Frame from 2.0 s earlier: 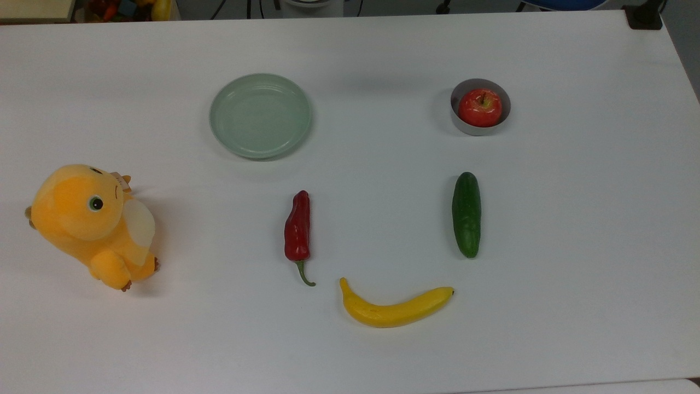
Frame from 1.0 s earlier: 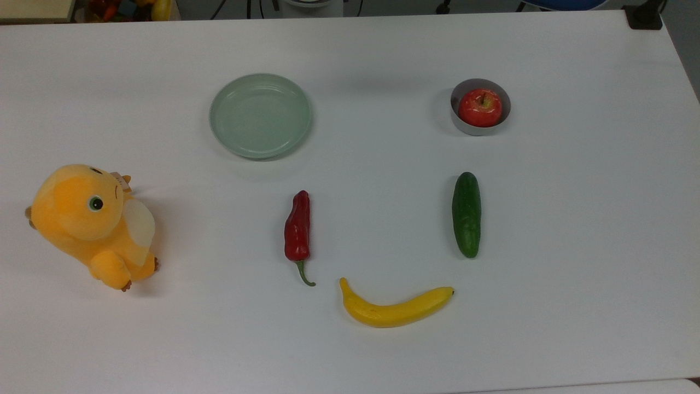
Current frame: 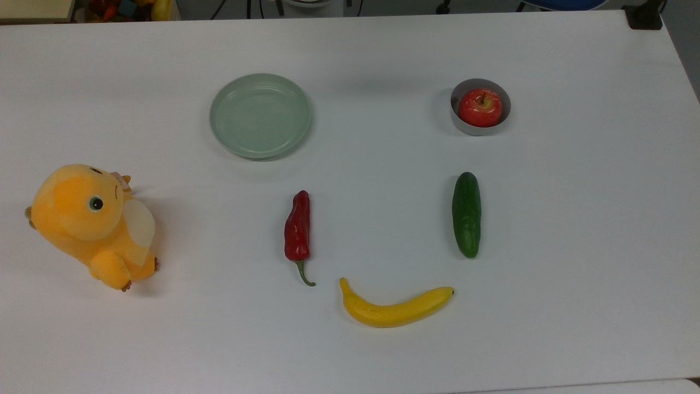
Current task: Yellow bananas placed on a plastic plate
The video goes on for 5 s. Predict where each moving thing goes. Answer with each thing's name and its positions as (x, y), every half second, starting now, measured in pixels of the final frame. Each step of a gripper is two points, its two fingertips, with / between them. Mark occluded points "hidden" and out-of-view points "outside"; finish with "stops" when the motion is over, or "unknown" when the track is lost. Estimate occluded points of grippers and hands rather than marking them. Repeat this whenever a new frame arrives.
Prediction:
gripper: (285, 14)/(346, 6) (299, 57)/(359, 50) (329, 111)/(383, 127) (350, 180)/(368, 218) (353, 240)/(362, 276) (380, 266)/(394, 301) (385, 280)/(402, 312) (376, 296)/(391, 323) (374, 302)/(386, 324) (361, 303)/(372, 326) (361, 320)/(361, 320)

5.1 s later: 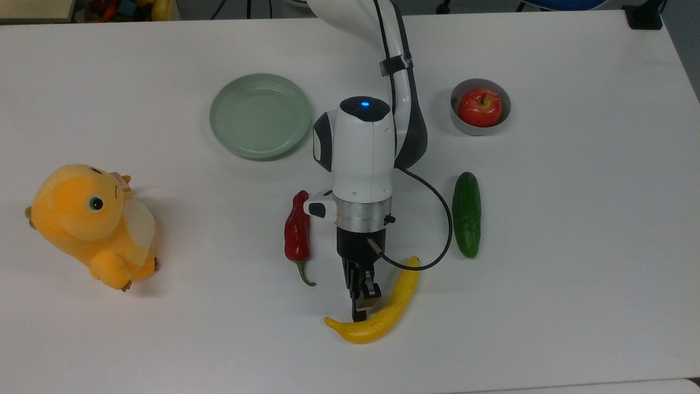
yellow banana: (383, 313) (383, 313) (385, 312) (387, 312) (390, 315) (390, 319) (386, 268) (367, 190) (323, 127) (280, 112) (271, 116)
gripper: (360, 320)/(360, 320) (364, 321)/(365, 323) (391, 301)/(418, 321) (394, 299)/(427, 319) (408, 306)/(431, 314) (412, 306)/(429, 313) (408, 247)/(427, 254) (382, 158)/(402, 162) (321, 84)/(340, 80) (274, 85)/(290, 79) (264, 91)/(280, 86)

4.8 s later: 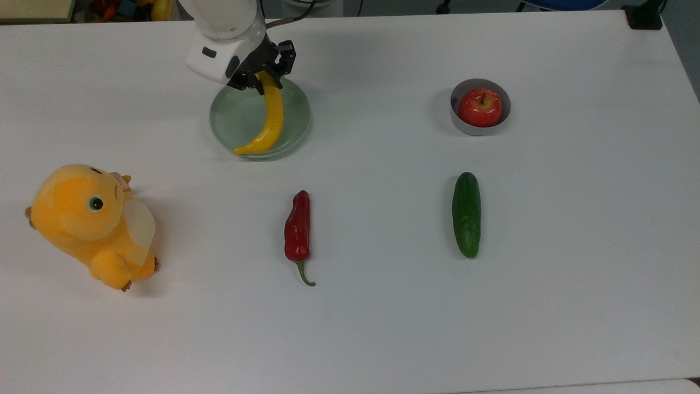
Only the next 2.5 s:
gripper: (263, 92)/(279, 87) (253, 92)/(286, 81) (244, 79)/(290, 64) (232, 42)/(288, 38) (261, 1)/(321, 3) outside

